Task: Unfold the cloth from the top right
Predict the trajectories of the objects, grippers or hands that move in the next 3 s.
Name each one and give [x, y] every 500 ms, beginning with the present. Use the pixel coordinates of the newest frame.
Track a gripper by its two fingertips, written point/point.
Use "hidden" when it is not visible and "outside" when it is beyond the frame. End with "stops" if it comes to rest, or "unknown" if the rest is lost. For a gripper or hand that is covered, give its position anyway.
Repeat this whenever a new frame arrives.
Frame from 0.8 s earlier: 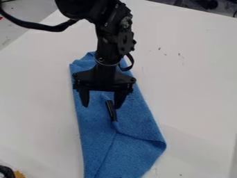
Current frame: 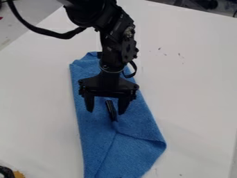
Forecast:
blue cloth: [115, 121] [115, 121] [113, 120] [112, 119] [114, 116] [117, 113] [123, 113]
black robot gripper: [91, 113]/[120, 115] [95, 114]/[118, 116] [102, 112]/[114, 114] [113, 108]/[116, 108] [139, 98]/[142, 99] [156, 98]/[160, 99] [167, 95]/[177, 97]

